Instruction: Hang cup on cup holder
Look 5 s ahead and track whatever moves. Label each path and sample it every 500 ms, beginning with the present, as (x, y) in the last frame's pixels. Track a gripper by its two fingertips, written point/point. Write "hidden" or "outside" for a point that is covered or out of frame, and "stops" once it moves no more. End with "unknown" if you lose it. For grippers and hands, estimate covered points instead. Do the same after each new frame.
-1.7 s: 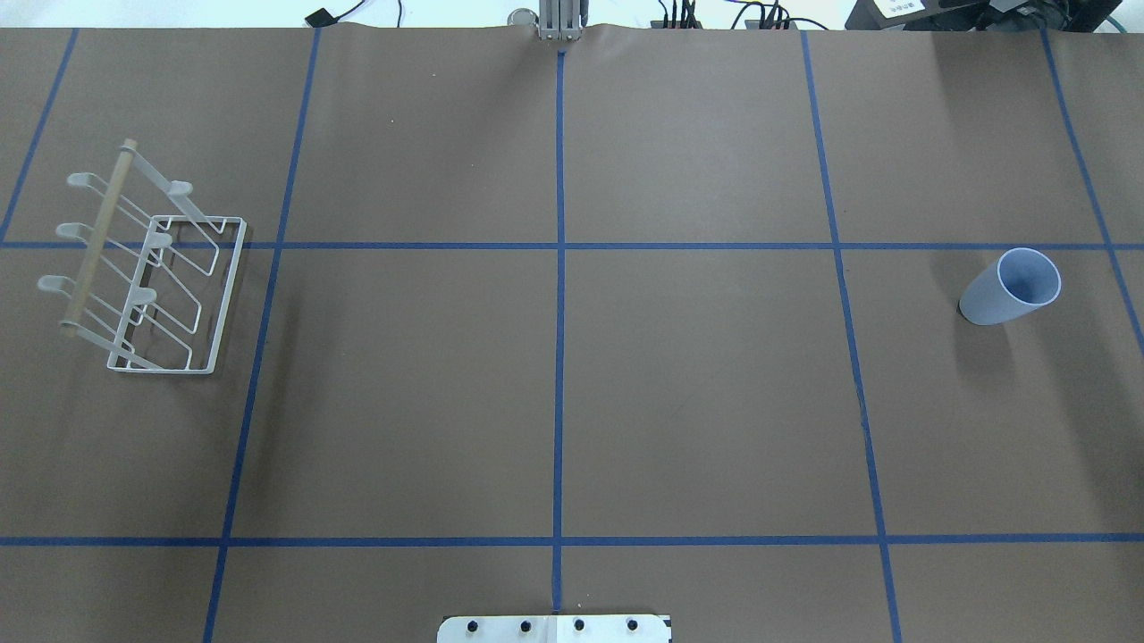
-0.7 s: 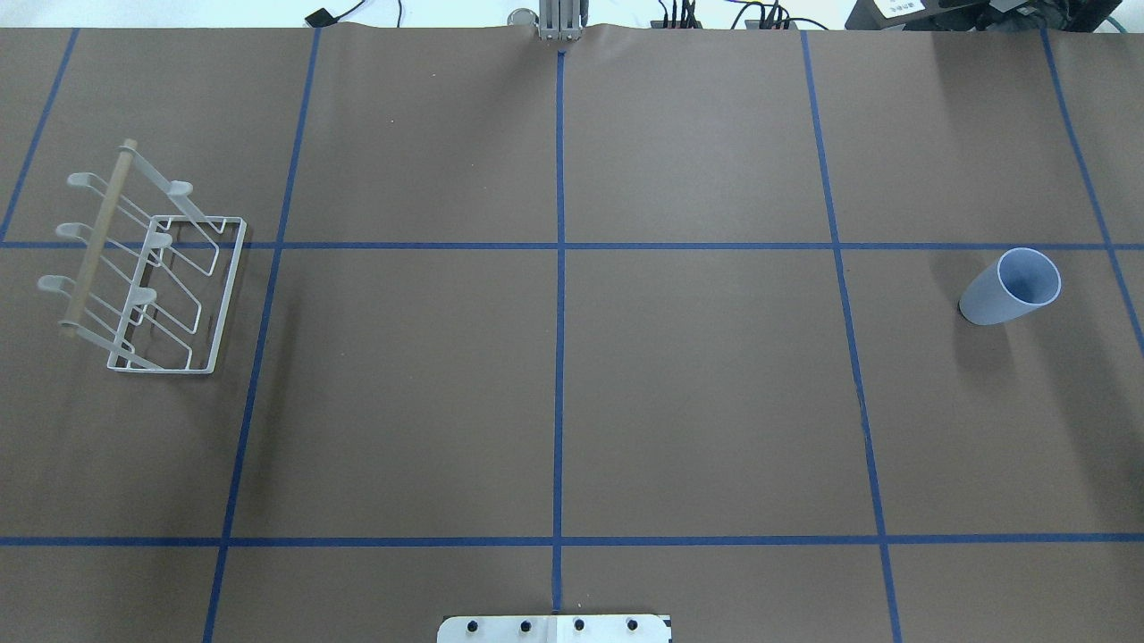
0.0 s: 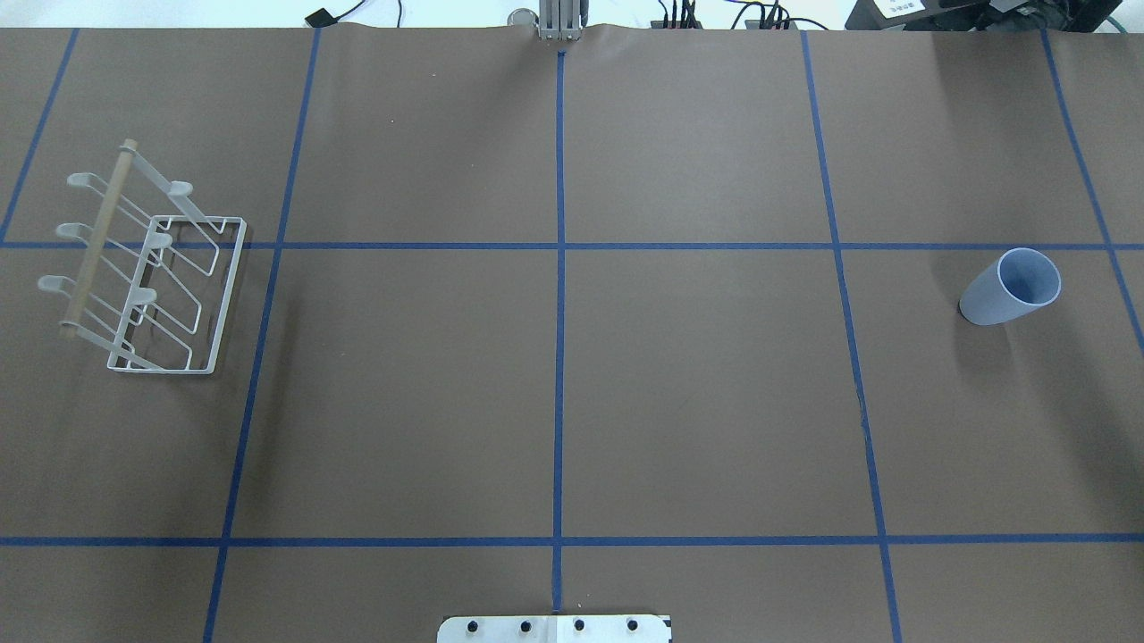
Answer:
light blue cup: (1010, 288) (1010, 288) (1010, 288) (1010, 288) (1010, 288) (1010, 288) (1009, 289) (1008, 289) (945, 240) (882, 191) (831, 160)
robot's right gripper: outside (1139, 199)/outside (1079, 234)/(1138, 215) (1063, 261)/(1118, 246) (1047, 276)/(1100, 261) (1028, 287)/(1080, 271) (1020, 285)/(1069, 270) (1033, 282)/(1040, 279) (997, 251)/(1000, 251) (914, 197)/(916, 197) (862, 161)/(864, 162)

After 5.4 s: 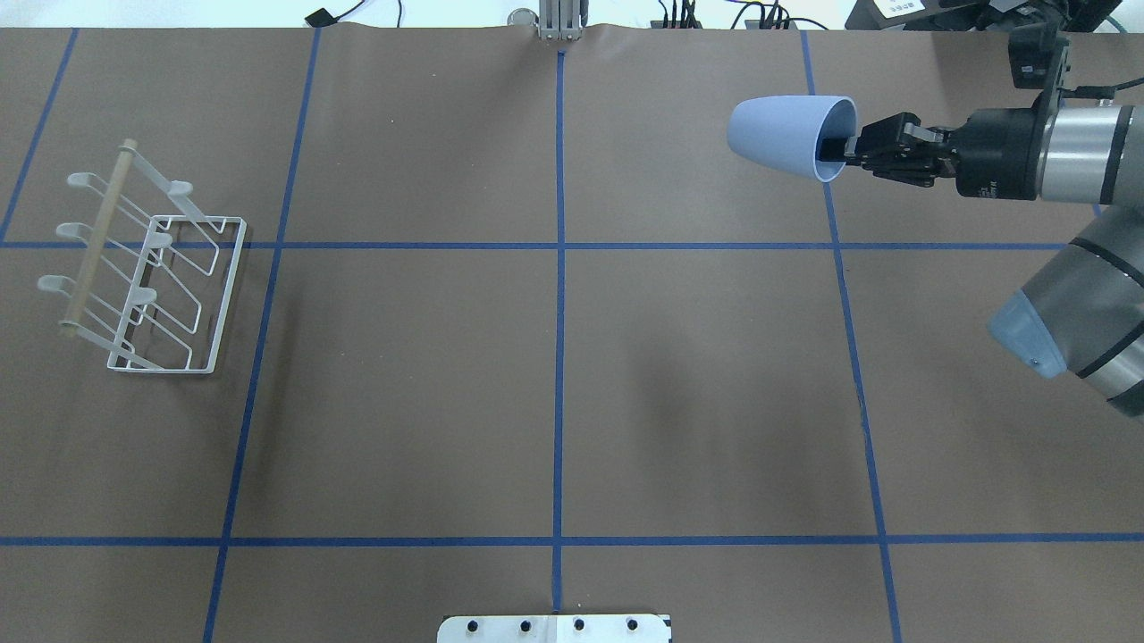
light blue cup: (792, 136) (755, 146) (713, 167) (666, 184) (646, 189) (627, 216) (607, 245) (597, 254) (595, 258) (607, 269) (583, 253)
robot's left gripper: outside outside (132, 113)/(119, 29) (320, 167)/(305, 79) (423, 197)/(405, 99) (470, 212)/(452, 106) (495, 239)/(480, 137) (524, 268)/(514, 168) (547, 291)/(542, 202) (561, 303)/(560, 232) (558, 309)/(556, 237)
robot's right gripper: (819, 153)/(820, 154) (786, 153)/(787, 155) (745, 191)/(746, 193) (697, 208)/(698, 210) (681, 213)/(681, 214) (655, 240)/(655, 241) (643, 266)/(642, 267) (637, 272)/(637, 273) (636, 274)/(636, 275) (638, 265)/(637, 273) (681, 238)/(672, 268)

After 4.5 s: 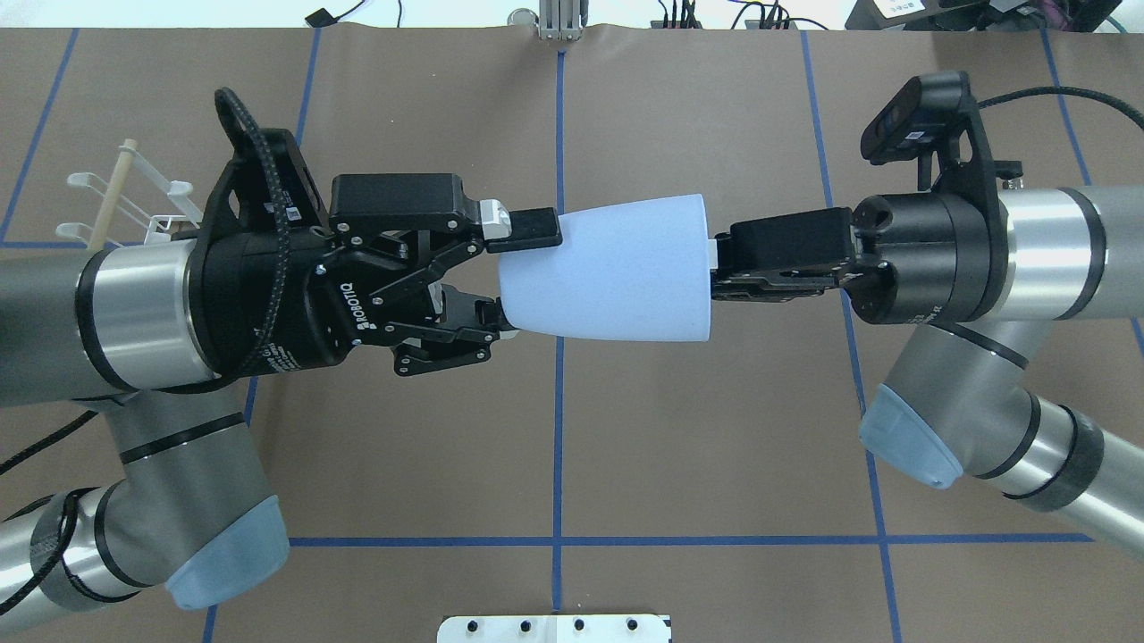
light blue cup: (608, 270) (582, 253) (556, 235) (526, 217) (436, 181) (309, 145) (201, 117) (173, 112) (146, 107) (130, 112) (146, 143)
robot's left gripper: (561, 303)/(560, 232) (558, 309)/(556, 238) (546, 302)/(545, 233) (483, 240)/(498, 185) (382, 182)/(420, 144) (250, 133)/(305, 112) (130, 90)/(197, 86) (65, 64)/(137, 72) (84, 47)/(153, 61) (77, 70)/(142, 89) (104, 103)/(164, 123)
robot's right gripper: (638, 265)/(637, 273) (683, 237)/(674, 268) (814, 152)/(805, 187) (946, 22)/(966, 44) outside outside outside outside outside stops

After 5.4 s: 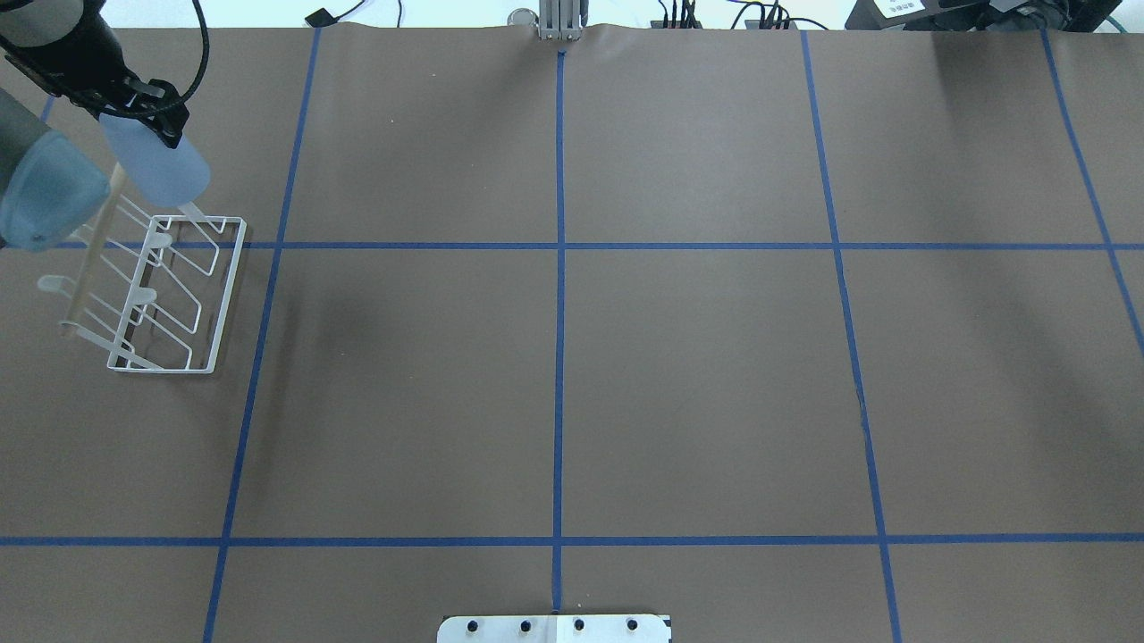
light blue cup: (155, 157) (165, 172) (173, 187) (197, 217) stops
robot's left gripper: (116, 118)/(175, 138) (131, 135)/(188, 155) (143, 154)/(198, 174) (116, 127)/(191, 155) outside/(81, 103) outside outside outside outside stops

